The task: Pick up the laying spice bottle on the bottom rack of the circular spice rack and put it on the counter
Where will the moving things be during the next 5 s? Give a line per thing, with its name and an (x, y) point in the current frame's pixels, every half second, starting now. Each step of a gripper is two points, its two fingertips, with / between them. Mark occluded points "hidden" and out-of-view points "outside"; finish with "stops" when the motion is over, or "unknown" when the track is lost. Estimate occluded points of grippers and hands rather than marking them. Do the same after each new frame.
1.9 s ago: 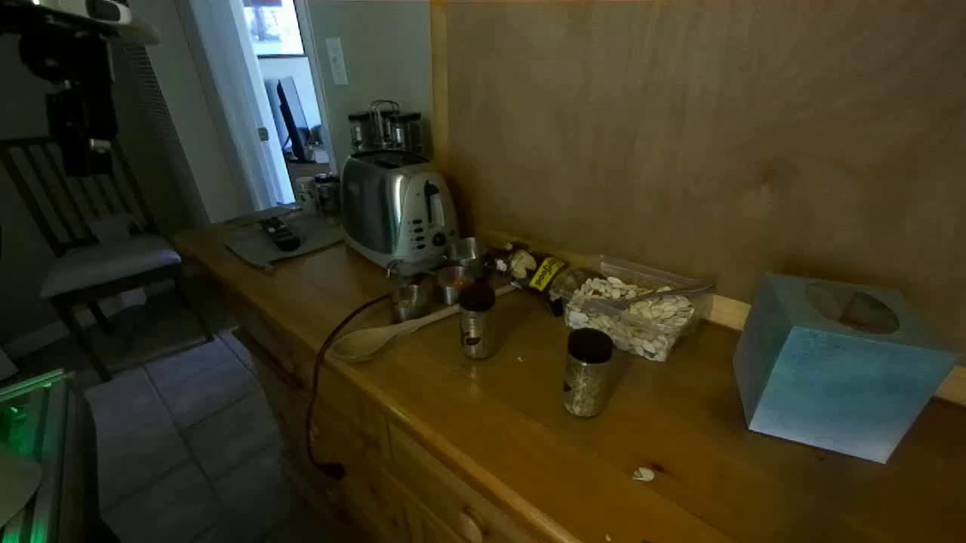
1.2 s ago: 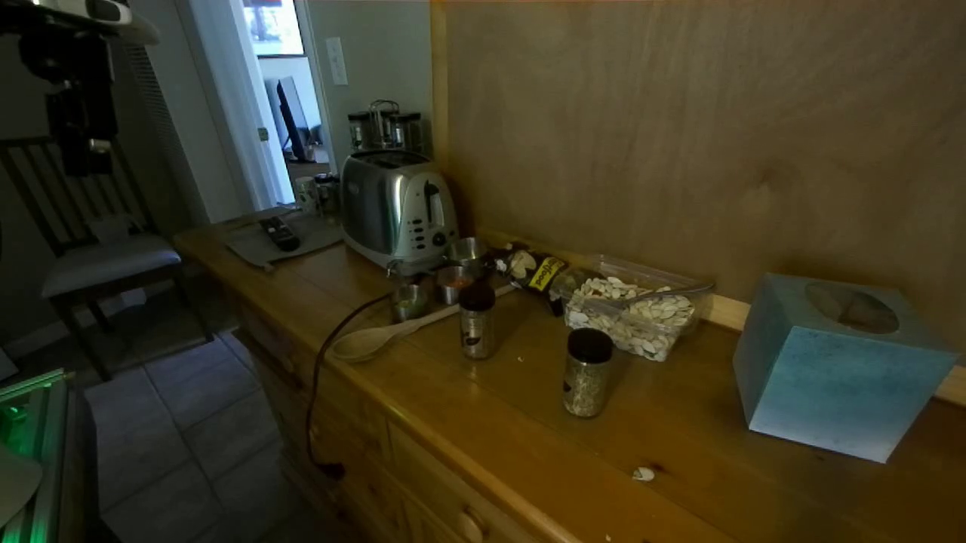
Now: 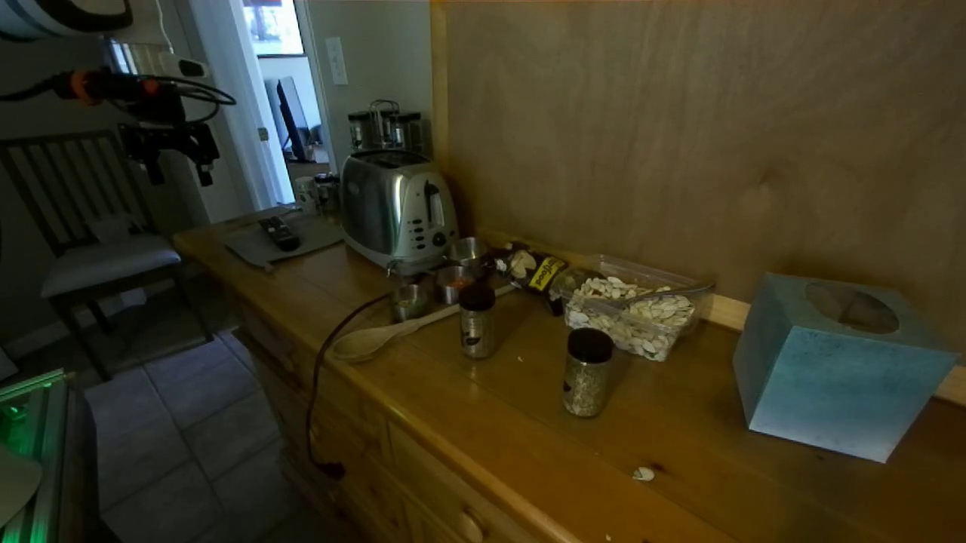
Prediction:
gripper: (208, 185)/(163, 184) (239, 188)/(198, 191) (260, 178)/(224, 181) (265, 181)/(231, 183) (289, 191)/(263, 186) (300, 195)/(282, 182) (312, 192)/(296, 176) (325, 182)/(309, 166) (327, 183)/(311, 168) (330, 187)/(315, 171) (335, 192)/(320, 172)

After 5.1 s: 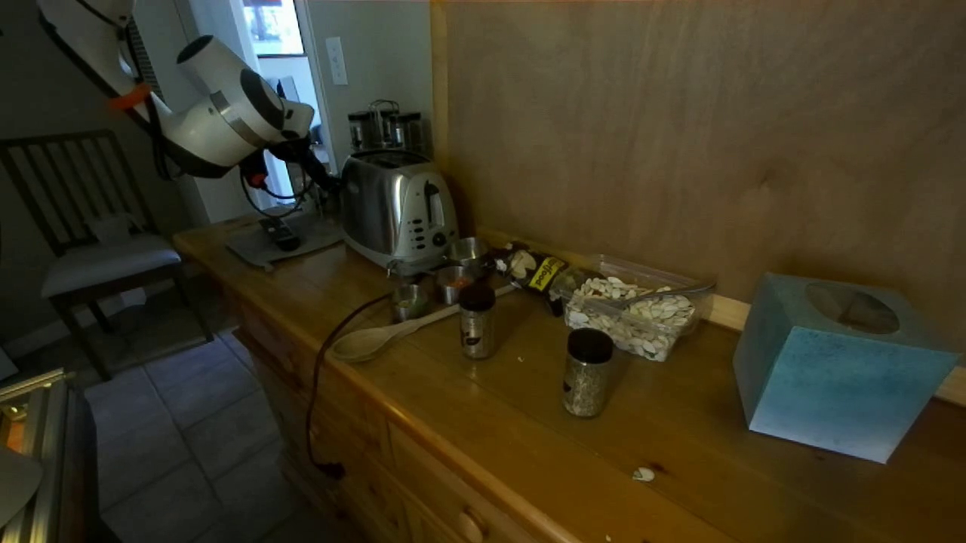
gripper: (336, 192)/(321, 171) (348, 185)/(333, 162) (351, 195)/(336, 171) (350, 200)/(337, 175) (354, 196)/(341, 170) (356, 194)/(347, 173) (355, 191)/(344, 168) (357, 184)/(344, 161) (356, 183)/(346, 163) (357, 183)/(348, 168) (356, 188)/(348, 173)

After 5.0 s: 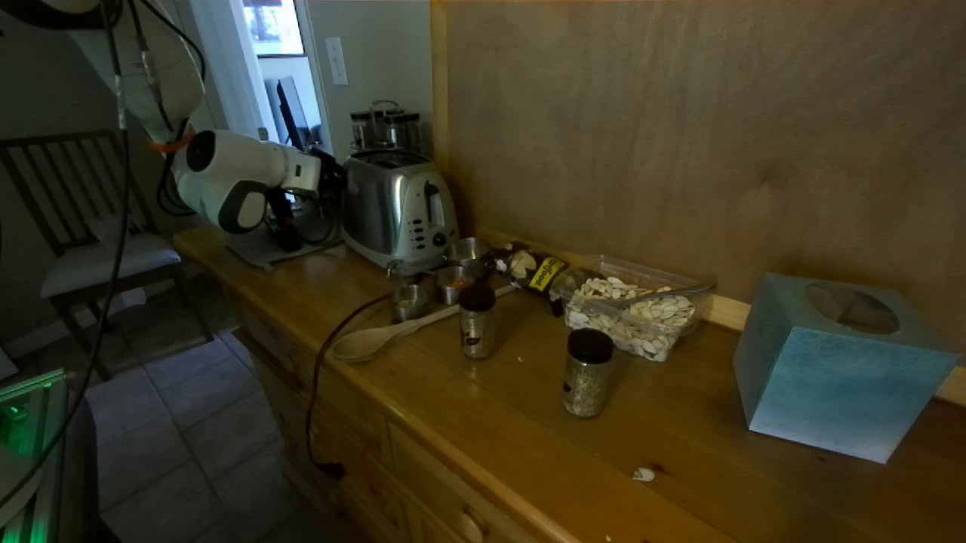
gripper: (356, 188)/(348, 173) (360, 189)/(350, 174) (364, 194)/(351, 175) (367, 196)/(351, 172) (368, 194)/(356, 176) (369, 191)/(359, 178) (370, 188)/(361, 175) (368, 171)/(360, 157) (365, 171)/(358, 157) (362, 176)/(357, 162) (358, 182)/(355, 168)

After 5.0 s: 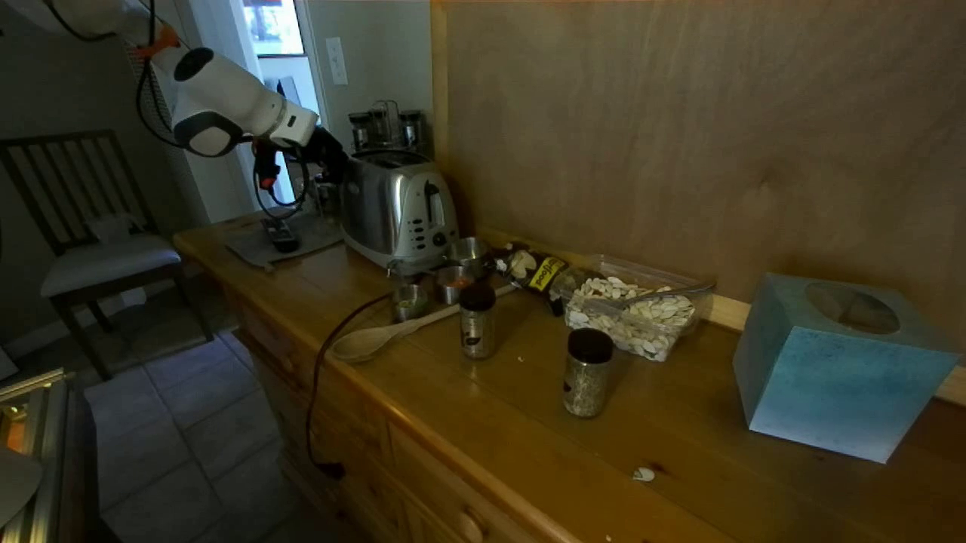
spice bottle with black lid: hidden hidden hidden hidden (343, 166) (317, 150) (291, 155) (288, 155) (286, 154) (281, 142) (278, 128)
gripper: (358, 182)/(355, 168) (356, 186)/(353, 172) (356, 176)/(352, 163) (348, 181)/(344, 168) (334, 152)/(329, 141) (313, 137)/(309, 130) (288, 135)/(284, 132) (286, 136)/(282, 134) (285, 134)/(281, 132) (280, 122)/(274, 119) (286, 105)/(276, 100)

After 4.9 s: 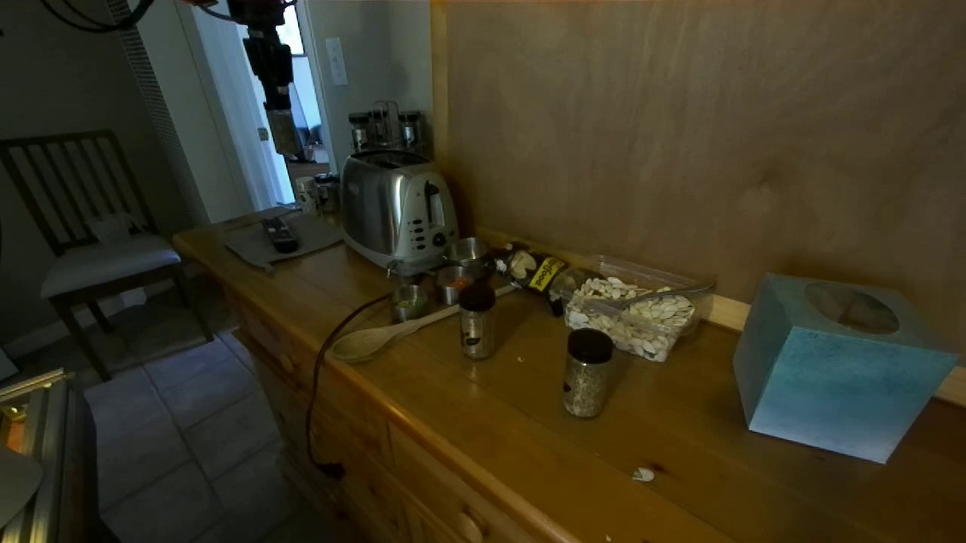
spice bottle with black lid: (282, 128) (248, 124) (205, 134) (208, 141) (214, 166) (226, 189) (239, 211) (243, 227) (250, 243) (277, 255) (305, 267)
gripper: (285, 107)/(275, 103) (251, 103)/(237, 96) (209, 111)/(196, 105) (213, 117)/(199, 111) (217, 143)/(205, 136) (225, 159)/(217, 152) (237, 191)/(232, 184) (244, 221)/(240, 212) (243, 222)/(240, 214) (271, 235)/(269, 228) (297, 248)/(300, 238)

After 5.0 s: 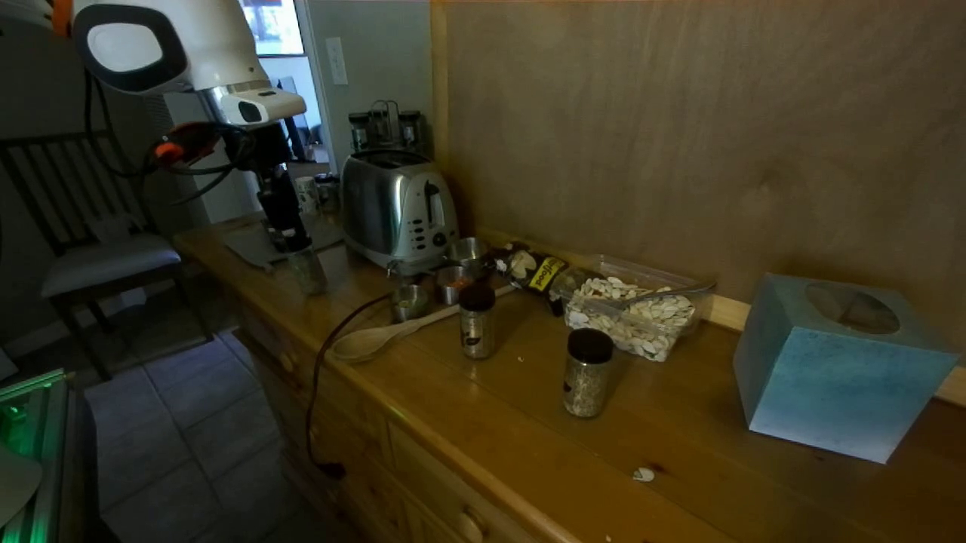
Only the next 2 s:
gripper: (297, 248)/(300, 238) (310, 252)/(314, 239) (314, 247)/(321, 223) (314, 203)/(318, 180) (280, 152)/(280, 131)

